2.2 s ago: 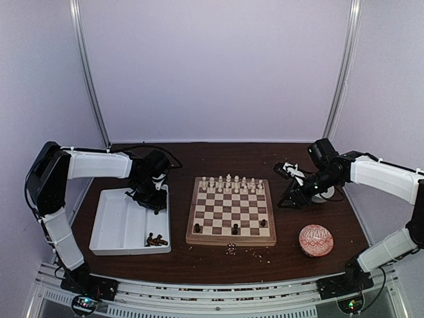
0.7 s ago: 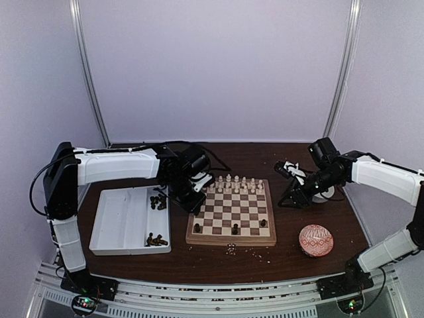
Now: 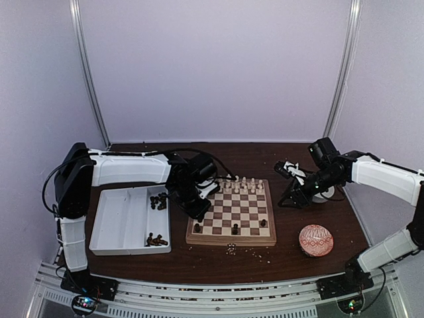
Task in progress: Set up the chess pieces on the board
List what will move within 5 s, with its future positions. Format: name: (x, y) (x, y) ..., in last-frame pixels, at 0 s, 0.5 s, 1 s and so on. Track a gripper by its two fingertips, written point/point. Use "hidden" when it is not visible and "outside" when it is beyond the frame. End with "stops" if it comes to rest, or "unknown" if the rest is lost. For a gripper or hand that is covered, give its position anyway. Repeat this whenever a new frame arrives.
robot's left gripper: (200, 218)/(202, 219) (200, 218)/(202, 219) (199, 218)/(202, 220) (198, 215)/(203, 218) (185, 191)/(192, 194) (153, 202)/(160, 204) (156, 207)/(162, 209) (162, 208)/(166, 210) (162, 214)/(165, 215) (163, 208)/(168, 211) (168, 210)/(170, 210)

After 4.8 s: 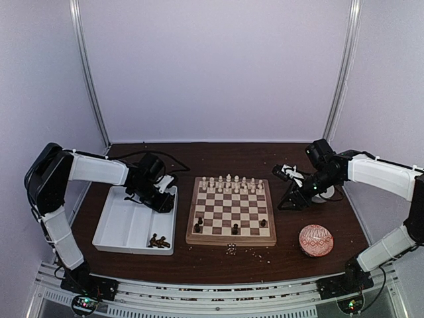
dark chess knight: hidden (161, 202) (183, 196) hidden hidden hidden (227, 195) hidden hidden hidden hidden
robot's left gripper: (167, 209)/(170, 210) (161, 204)/(162, 205) (180, 201)/(181, 202) (202, 206)/(202, 206) (205, 208)/(206, 207) (204, 202)/(207, 202) (192, 174)/(195, 186) (223, 202)/(221, 218) (229, 209)/(227, 220) (232, 215)/(231, 218) (223, 207)/(223, 210)
robot's right gripper: (279, 207)/(282, 200) (276, 200)/(278, 192) (248, 183)/(248, 167) (223, 204)/(218, 185) (215, 207)/(211, 196) (215, 207)/(214, 201) (232, 203)/(231, 198) (234, 221)/(231, 218) (235, 225)/(233, 222) (238, 227)/(235, 224) (271, 209)/(266, 198)

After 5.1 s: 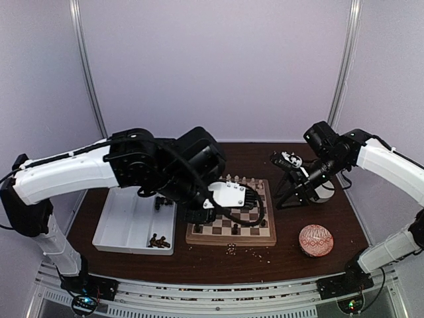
dark chess knight: hidden (207, 217) (209, 223) (208, 226) stops
robot's left gripper: (220, 209)/(220, 211) (205, 215)/(205, 217) (207, 222)/(208, 223) (207, 226)/(207, 227) (205, 227)/(206, 228) (205, 225)/(205, 228) (211, 218)/(213, 223) (157, 190)/(164, 195) (157, 202)/(166, 204) (156, 202)/(164, 202) (160, 202)/(166, 203)
robot's right gripper: (276, 208)/(273, 198) (280, 208)/(280, 198) (279, 208)/(279, 199) (279, 209)/(279, 200) (279, 210)/(279, 201) (280, 211)/(279, 201) (280, 212)/(279, 202) stops

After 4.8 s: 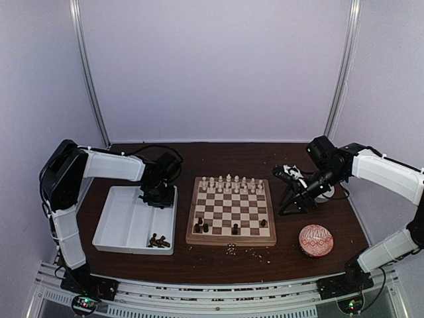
dark chess queen: (160, 203) (160, 203) (180, 204) (200, 205) (213, 205) hidden hidden (233, 180) stops
robot's left gripper: (159, 203)/(167, 204) (160, 203)/(163, 204) (161, 211)/(164, 211) (199, 202)/(201, 202) (215, 208)/(216, 208) (218, 211)/(218, 210) (218, 212)/(218, 210) (195, 181)/(198, 183) (213, 171)/(218, 181) (228, 174)/(231, 183) (232, 180)/(234, 183)
robot's right gripper: (279, 213)/(279, 205) (279, 214)/(279, 206) (278, 213)/(277, 204) (248, 200)/(245, 184) (227, 206)/(219, 188) (223, 212)/(215, 199) (221, 208)/(218, 202) (234, 199)/(232, 193) (235, 190)/(234, 186) stops

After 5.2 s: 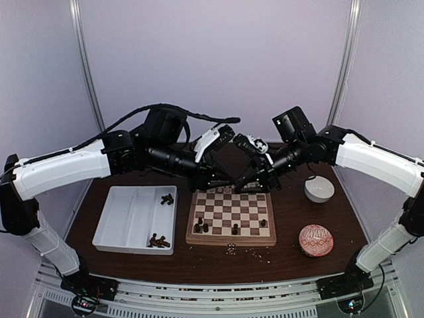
dark chess queen: (233, 183) (221, 207) (221, 220) (224, 225) (225, 226) stops
robot's left gripper: (232, 178)/(234, 182) (221, 201)/(222, 204) (220, 221)/(222, 224) (224, 224)/(225, 227) (226, 224)/(228, 227) (226, 226)/(227, 229) (226, 227)/(228, 230) (225, 224)/(228, 231) (187, 185)/(194, 193) (151, 189)/(159, 192) (158, 219)/(166, 222)
robot's right gripper: (235, 191)/(233, 183) (276, 201)/(276, 187) (282, 194)/(285, 184) (281, 196)/(284, 186) (281, 197)/(284, 188) (281, 198)/(284, 188) (281, 199)/(284, 189) stops

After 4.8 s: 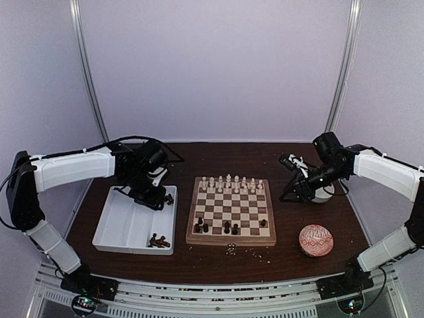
dark chess bishop: (153, 239) (153, 239) (153, 240) (154, 239) (154, 239) (153, 241) (152, 238) (157, 215) (163, 187) (168, 168) (170, 162)
robot's left gripper: (154, 205)/(163, 209) (151, 231)/(158, 234) (151, 236)/(158, 238) (161, 233)/(165, 234) (158, 232)/(167, 236) (155, 237)/(162, 240) (155, 234)/(158, 236) (157, 212)/(161, 213) (161, 176)/(164, 175) (162, 159)/(164, 156) (164, 155)/(165, 153)
robot's right gripper: (280, 199)/(283, 191) (280, 201)/(283, 193) (280, 202)/(282, 195) (280, 203)/(282, 196) (280, 203)/(282, 196) (279, 203)/(282, 196) (279, 203)/(281, 197) (267, 189)/(269, 182) (212, 174)/(218, 170) (181, 165)/(190, 164) (172, 168)/(178, 169)

